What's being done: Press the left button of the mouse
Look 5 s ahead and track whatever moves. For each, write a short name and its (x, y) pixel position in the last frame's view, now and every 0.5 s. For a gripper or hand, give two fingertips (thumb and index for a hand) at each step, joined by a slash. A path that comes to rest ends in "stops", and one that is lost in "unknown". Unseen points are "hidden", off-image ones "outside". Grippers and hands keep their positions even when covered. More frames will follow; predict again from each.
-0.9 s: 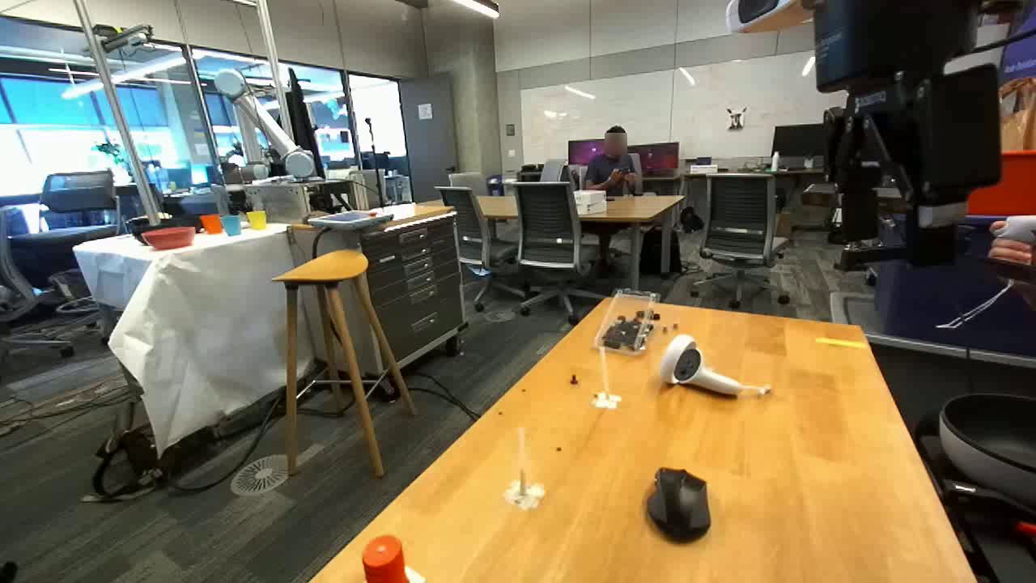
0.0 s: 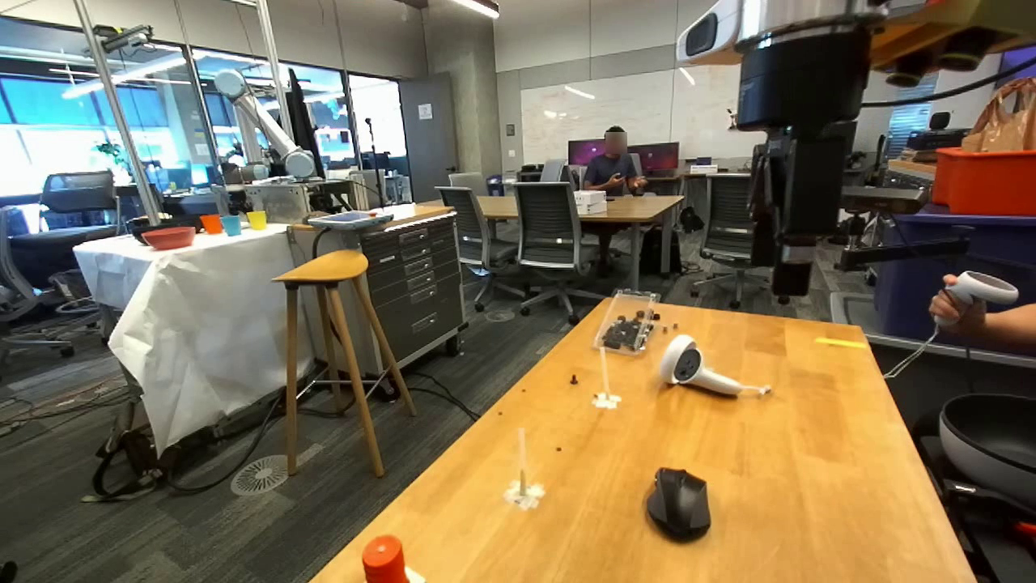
operator's hand: (950, 279)/(944, 295) (935, 298)/(929, 316) (927, 321)/(924, 339) (918, 341)/(917, 359) (914, 356)/(912, 372) (908, 367)/(907, 383) (904, 373)/(905, 391) (904, 376)/(905, 394) (905, 378)/(905, 396) (908, 382)/(908, 400) (911, 374)/(911, 392)
gripper: (763, 264)/(786, 291) (697, 315)/(697, 331) (677, 357)/(677, 357) (680, 385)/(680, 385) (685, 408)/(685, 408) (682, 426)/(682, 427) (667, 442)/(667, 442) (662, 450)/(662, 451) (663, 452)/(663, 452) (667, 460)/(666, 460) (668, 463)/(668, 464)

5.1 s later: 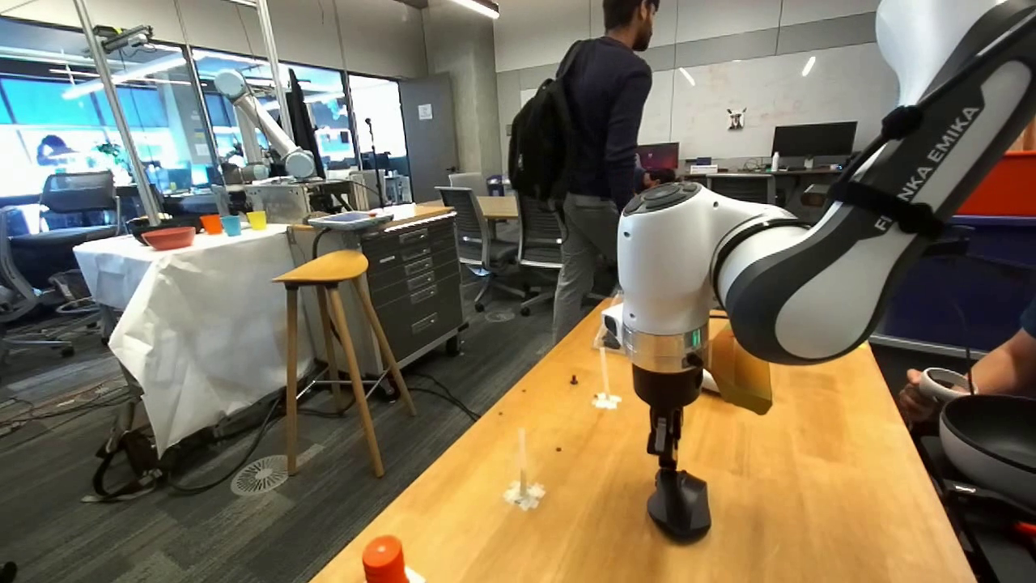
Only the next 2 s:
operator's hand: (911, 372)/(911, 390) (929, 313)/(925, 329) (947, 274)/(942, 290) (950, 256)/(944, 273) (953, 238)/(945, 256)
gripper: (668, 463)/(668, 464) (652, 451)/(652, 451) (629, 382)/(629, 383) (670, 320)/(670, 321) (723, 264)/(723, 264)

